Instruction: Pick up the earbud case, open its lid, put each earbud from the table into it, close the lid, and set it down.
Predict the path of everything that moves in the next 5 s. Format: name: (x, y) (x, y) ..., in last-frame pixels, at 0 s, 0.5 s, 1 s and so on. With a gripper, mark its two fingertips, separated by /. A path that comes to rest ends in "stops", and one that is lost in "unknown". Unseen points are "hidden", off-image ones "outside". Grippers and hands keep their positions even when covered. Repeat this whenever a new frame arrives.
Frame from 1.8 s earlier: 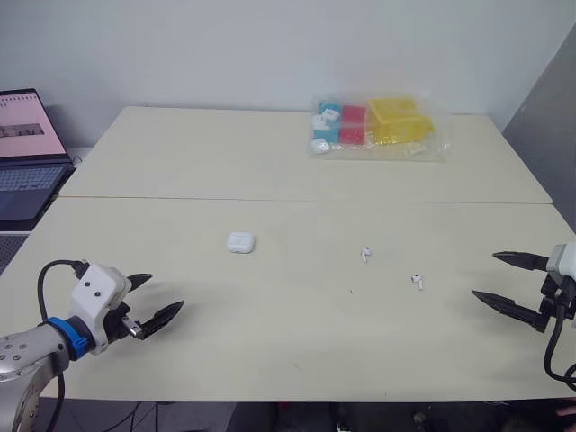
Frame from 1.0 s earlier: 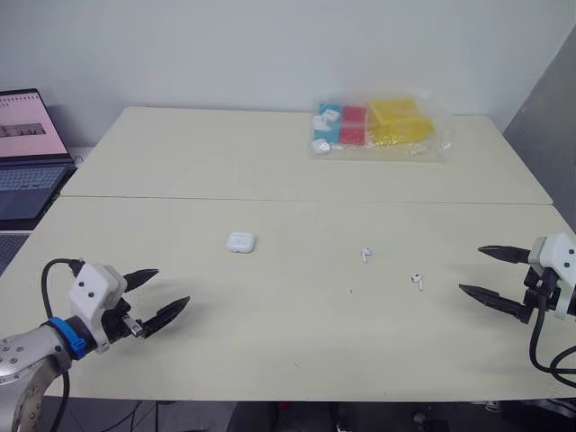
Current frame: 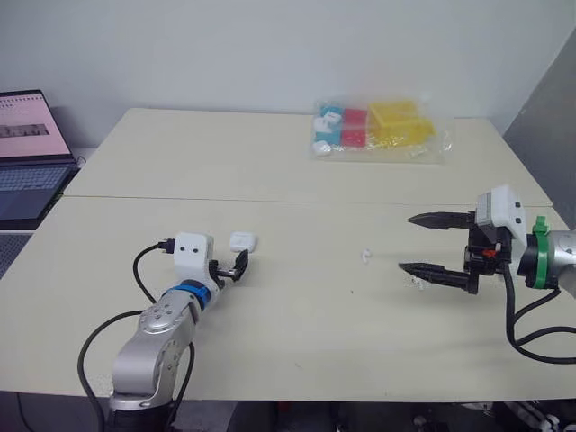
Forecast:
white earbud case: (241, 242) (241, 242) (241, 242) (255, 253) (284, 264) (329, 273) (335, 270) (339, 267) (339, 265) (344, 262) (366, 253)
left gripper: (207, 245)/(247, 249) (215, 245)/(256, 248) (222, 244)/(261, 245) (240, 248)/(271, 258) (274, 252)/(295, 275) (329, 254)/(337, 293) (336, 250)/(341, 290) (340, 247)/(344, 287) (339, 243)/(345, 285) (331, 240)/(342, 288) (327, 250)/(340, 287)
right gripper: (408, 220)/(399, 265) (402, 227)/(394, 272) (395, 233)/(390, 279) (395, 238)/(391, 285) (395, 246)/(388, 290) (389, 262)/(380, 295) (357, 270)/(349, 287) (338, 274)/(331, 281) (337, 273)/(334, 276) (343, 268)/(340, 274) (367, 248)/(366, 265)

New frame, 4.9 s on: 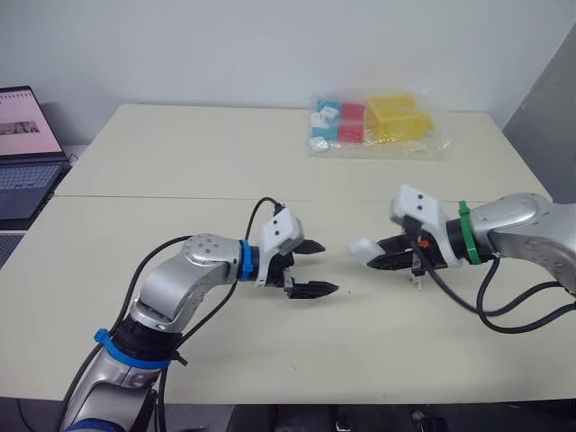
white earbud case: (367, 252) (363, 256) (359, 261) (355, 266) (349, 263) (343, 260) (337, 257) (339, 258) (338, 259) (330, 253) (329, 251)
left gripper: (326, 249)/(339, 287) (331, 251)/(343, 285) (337, 253)/(347, 282) (343, 255)/(350, 280) (339, 255)/(346, 276) (336, 255)/(342, 272) (332, 255)/(337, 267) (334, 256)/(339, 268) (331, 259)/(337, 272) (325, 256)/(330, 267) (324, 254)/(330, 266)
right gripper: (368, 247)/(366, 265) (364, 250)/(362, 268) (360, 253)/(358, 271) (356, 256)/(355, 274) (356, 245)/(357, 276) (357, 234)/(359, 277) (358, 223)/(361, 278) (341, 220)/(338, 268) (342, 211)/(337, 259) (365, 220)/(364, 268) (383, 235)/(376, 271)

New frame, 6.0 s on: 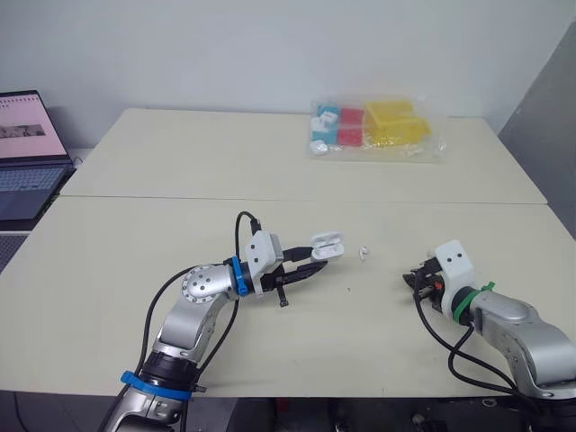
white earbud case: (327, 247) (326, 253) (325, 258) (326, 261) (329, 260) (334, 260) (333, 260) (334, 248) (336, 229) (335, 219) (334, 217)
white earbud: hidden hidden hidden (454, 309) (453, 309) (449, 306) hidden hidden (341, 200) (340, 201) (342, 206)
left gripper: (322, 250)/(328, 262) (321, 255)/(327, 267) (320, 261)/(326, 273) (321, 263)/(326, 276) (324, 263)/(329, 274) (329, 263)/(335, 274) (328, 263)/(334, 274) (329, 251)/(336, 263) (332, 233)/(340, 243) (331, 222)/(340, 232) (331, 221)/(340, 231)
right gripper: (419, 267)/(402, 275) (423, 273)/(419, 294) (427, 279)/(436, 313) (431, 283)/(446, 324) (436, 284)/(446, 325) (437, 283)/(447, 319) (439, 292)/(444, 310) (410, 265)/(410, 275) (359, 212)/(354, 224) (338, 192)/(331, 203) (342, 197)/(334, 207)

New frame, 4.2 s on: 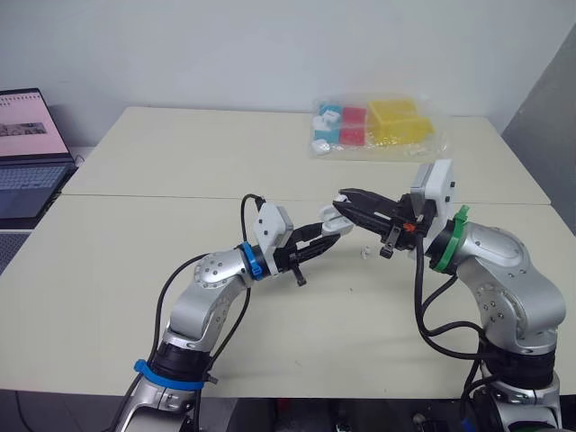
white earbud case: (337, 221) (334, 217) (335, 217) (335, 217) (326, 218) (319, 222) (317, 225) (317, 225) (316, 229) (316, 232) (316, 235)
white earbud: (341, 200) (339, 202) (344, 209) (344, 214) (335, 216) (328, 221) (326, 224) (327, 224) (326, 228) (325, 232) (325, 235)
white earbud: (365, 255) (365, 255) (365, 255) hidden (365, 255) hidden hidden hidden hidden (430, 311) (436, 308)
left gripper: (333, 225)/(341, 235) (330, 220)/(339, 230) (331, 221)/(340, 232) (331, 221)/(340, 232) (322, 221)/(330, 231) (315, 226)/(323, 236) (313, 228)/(321, 238) (314, 229)/(321, 239) (313, 232)/(320, 243) (312, 236)/(319, 246) (312, 240)/(319, 250)
right gripper: (338, 191)/(332, 203) (338, 193)/(330, 203) (344, 199)/(336, 209) (348, 207)/(334, 227) (377, 215)/(360, 241) (371, 228)/(354, 240) (371, 239)/(355, 248) (368, 246)/(358, 253) (394, 282)/(392, 291) (418, 305)/(423, 319) (420, 298)/(430, 319)

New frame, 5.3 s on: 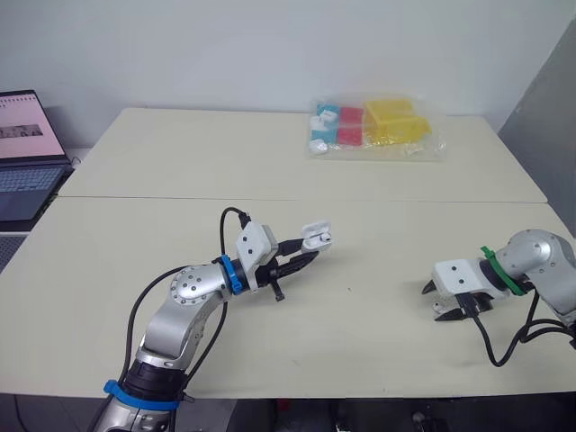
white earbud case: (316, 237) (321, 239) (322, 239) (324, 239) (324, 239) (329, 229) (332, 219) (331, 214) stops
white earbud: (325, 238) (330, 239) (331, 240) (333, 240) (333, 240) (338, 230) hidden hidden hidden hidden hidden
white earbud: (440, 307) hidden hidden hidden hidden (378, 245) (339, 206) (330, 205) (323, 205) (323, 210) (323, 215)
left gripper: (312, 242)/(319, 252) (317, 243)/(324, 254) (318, 243)/(325, 254) (320, 244)/(327, 255) (320, 244)/(328, 255) (325, 233)/(332, 244) (327, 223)/(335, 234) (326, 219)/(334, 229) stops
right gripper: (421, 293)/(435, 320) (432, 282)/(432, 310) (431, 289)/(432, 310) (431, 297)/(432, 310) (428, 298)/(429, 309) (375, 237)/(373, 249) (337, 197)/(331, 209) (330, 197)/(322, 208) (326, 195)/(316, 206) (338, 187)/(321, 207) (349, 179)/(326, 208)

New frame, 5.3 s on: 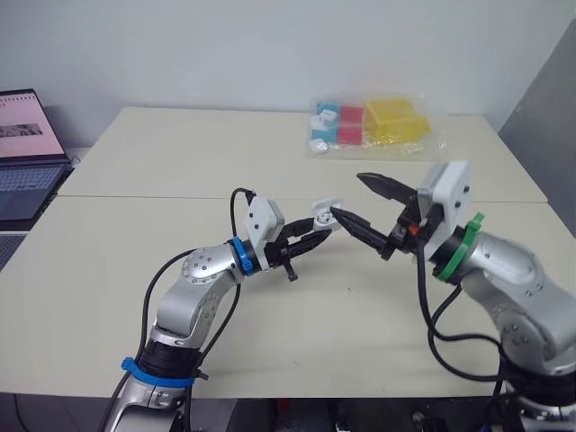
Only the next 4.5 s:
white earbud case: (328, 215) (335, 229) (341, 242) (343, 244) (343, 243) (338, 247) (333, 251) (329, 256) (327, 264) (326, 272)
left gripper: (324, 220)/(332, 230) (330, 230)/(337, 241) (336, 240)/(343, 252) (337, 241)/(343, 254) (337, 240)/(343, 253) (333, 247)/(339, 256) (329, 253)/(335, 259) (327, 260)/(332, 264) (328, 267)/(332, 271) (328, 274)/(332, 278)
right gripper: (356, 175)/(329, 208) (352, 206)/(337, 227) (348, 238)/(345, 246) (345, 234)/(345, 239) (342, 222)/(342, 226) (348, 237)/(348, 241) (353, 252)/(354, 256) (357, 262)/(358, 266) (360, 265)/(360, 268) (362, 268)/(363, 271)

